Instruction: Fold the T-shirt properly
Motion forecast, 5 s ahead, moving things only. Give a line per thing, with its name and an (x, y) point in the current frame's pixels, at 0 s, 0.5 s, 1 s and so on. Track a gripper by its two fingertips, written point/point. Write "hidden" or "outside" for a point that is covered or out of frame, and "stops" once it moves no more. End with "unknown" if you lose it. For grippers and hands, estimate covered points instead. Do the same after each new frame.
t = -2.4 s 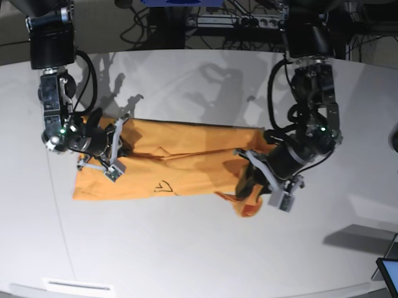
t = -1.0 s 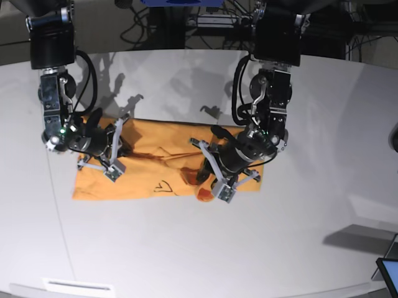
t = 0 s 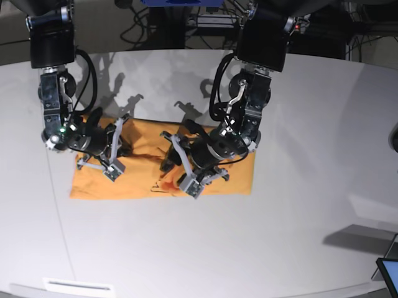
orange T-shirt: (161, 160) (161, 160) (161, 160) (161, 160) (157, 158) (152, 156) (155, 157) (162, 156) (173, 155) (183, 155) (183, 155)
robot's left gripper: (175, 173)/(162, 164) (143, 173)/(128, 159) (171, 180)/(171, 180) (177, 158)/(177, 158) (157, 148)/(157, 148) (193, 158)/(193, 158) (209, 150)/(209, 150) (224, 153)/(223, 153) (246, 154)/(245, 154) (234, 190)/(221, 182) (207, 192)/(193, 183)
robot's right gripper: (126, 146)/(126, 146) (126, 146)/(126, 146) (125, 146)/(125, 146) (125, 146)/(125, 146) (126, 146)/(125, 146) (125, 146)/(125, 146) (125, 146)/(125, 147) (109, 140)/(102, 146) (112, 153)/(100, 166) stops

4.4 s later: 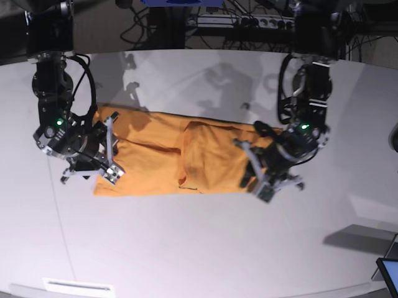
orange T-shirt: (183, 155) (183, 155) (183, 155) (180, 156) (179, 151) (179, 147) stops
robot's left gripper: (244, 186)/(237, 181) (207, 189)/(194, 180) (198, 187)/(186, 180) (186, 176)/(184, 175) (177, 171)/(174, 170) (198, 173)/(196, 171) (253, 212)/(253, 212) (280, 178)/(280, 178) (322, 168)/(306, 166) (314, 171)/(297, 166) (314, 171)/(297, 165)
robot's right gripper: (112, 154)/(102, 165) (111, 154)/(101, 165) (111, 153)/(101, 164) (111, 150)/(101, 161) (111, 151)/(101, 161) (111, 151)/(101, 161) (113, 156)/(113, 156) (123, 160)/(123, 160) (125, 156)/(125, 157) (106, 146)/(85, 159) (105, 140)/(78, 148)

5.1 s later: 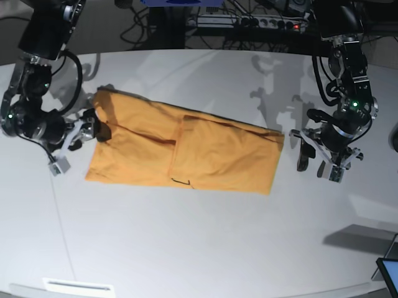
orange T-shirt: (179, 147) (179, 147) (182, 147) (182, 147) (181, 147) (181, 148) (179, 148) (165, 148) (142, 149) (140, 150) (143, 152)
robot's right gripper: (107, 138)/(81, 145) (118, 141)/(99, 142) (135, 134)/(118, 138) (130, 129)/(127, 130) (130, 131)/(126, 131) (134, 142)/(120, 142) (126, 143)/(125, 143) (107, 144)/(106, 144) (75, 154)/(74, 154) (79, 168)/(77, 168) (101, 160)/(99, 160)

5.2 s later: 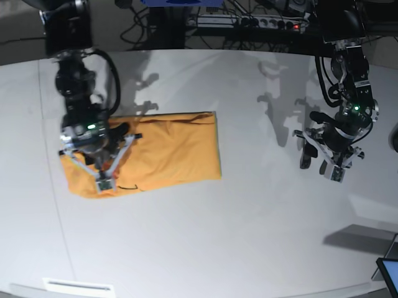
orange T-shirt: (145, 152) (152, 153) (167, 152) (177, 147) (182, 141) (185, 138) (191, 143) (191, 143) (193, 143) (196, 142) (198, 139)
robot's left gripper: (317, 168)/(300, 163) (320, 166)/(303, 161) (319, 163)/(303, 158) (292, 148)/(277, 140) (278, 151)/(264, 142) (257, 153)/(243, 142) (256, 152)/(242, 142) (255, 153)/(241, 142) (251, 152)/(237, 141) (251, 152)/(237, 141) (255, 153)/(241, 142)
robot's right gripper: (110, 156)/(107, 156) (118, 158)/(116, 159) (132, 160)/(130, 161) (145, 155)/(143, 155) (161, 145)/(159, 146) (172, 143)/(170, 143) (189, 152)/(186, 152) (189, 150)/(187, 151) (196, 147)/(194, 148) (204, 148)/(200, 150) (229, 131)/(211, 143)

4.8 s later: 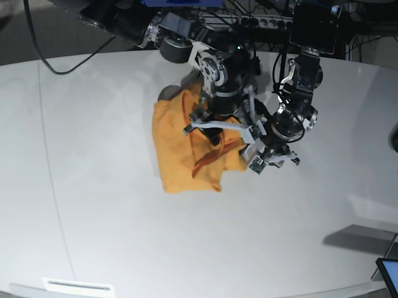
robot's left gripper: (252, 152)/(238, 141) (284, 152)/(270, 143) (322, 142)/(306, 135) (325, 142)/(309, 135) (327, 138)/(311, 131) (327, 133)/(311, 126) stops
robot's right gripper: (227, 133)/(210, 144) (230, 131)/(211, 143) (234, 129)/(209, 145) (241, 140)/(213, 156) (173, 175)/(173, 175) (144, 186)/(144, 186) (158, 164)/(158, 164) (193, 152)/(193, 153) (173, 161)/(173, 162) (175, 169)/(175, 169) (196, 160)/(196, 160)

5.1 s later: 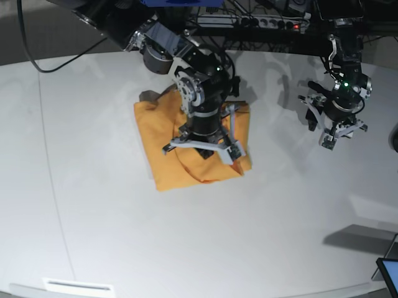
robot's left gripper: (326, 132)/(310, 125) (326, 132)/(310, 125) (326, 132)/(310, 125) (326, 133)/(310, 126) (315, 170)/(297, 161) (248, 181)/(232, 167) (245, 154)/(230, 142) (245, 156)/(230, 146) (245, 158)/(231, 147) (268, 169)/(253, 158) (261, 163)/(245, 151)
robot's right gripper: (202, 157)/(201, 157) (209, 157)/(209, 157) (218, 157)/(218, 157) (223, 146)/(223, 146) (211, 161)/(211, 161) (165, 162)/(165, 162) (165, 159)/(165, 159) (170, 151)/(169, 151) (174, 136)/(173, 136) (171, 150)/(171, 150) (180, 147)/(180, 147)

